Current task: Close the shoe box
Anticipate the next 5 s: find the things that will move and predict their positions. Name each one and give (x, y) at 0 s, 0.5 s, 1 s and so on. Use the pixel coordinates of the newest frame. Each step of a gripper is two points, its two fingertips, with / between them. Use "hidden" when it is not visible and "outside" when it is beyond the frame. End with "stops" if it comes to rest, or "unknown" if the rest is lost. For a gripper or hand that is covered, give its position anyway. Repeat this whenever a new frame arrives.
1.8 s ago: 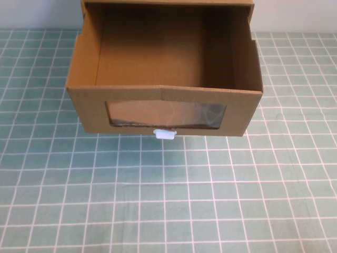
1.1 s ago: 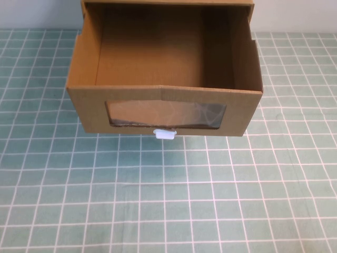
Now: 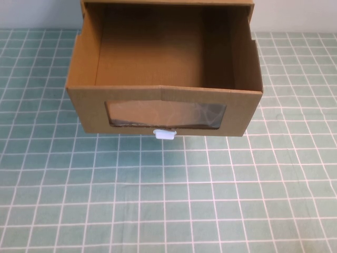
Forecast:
brown cardboard shoe box drawer: (165, 70) (165, 70) (165, 70) (165, 70) (165, 70) (165, 70) (165, 70) (164, 69) (164, 69) (166, 67) (167, 57)
right gripper: outside outside outside outside outside outside (235, 140)/(236, 151) (187, 107)/(189, 118) (152, 85)/(153, 96) (163, 95)/(165, 106) (167, 64)/(168, 76)

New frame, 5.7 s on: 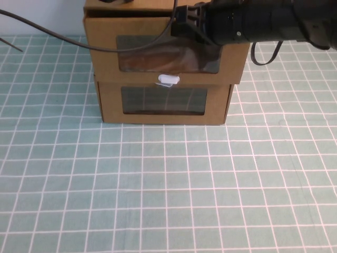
brown cardboard shoe box drawer: (168, 42) (168, 38) (168, 36) (168, 33) stops
right gripper: (173, 21)/(172, 33) (174, 17)/(173, 29) (191, 17)/(189, 28) (260, 4)/(260, 14) outside outside outside outside outside outside outside

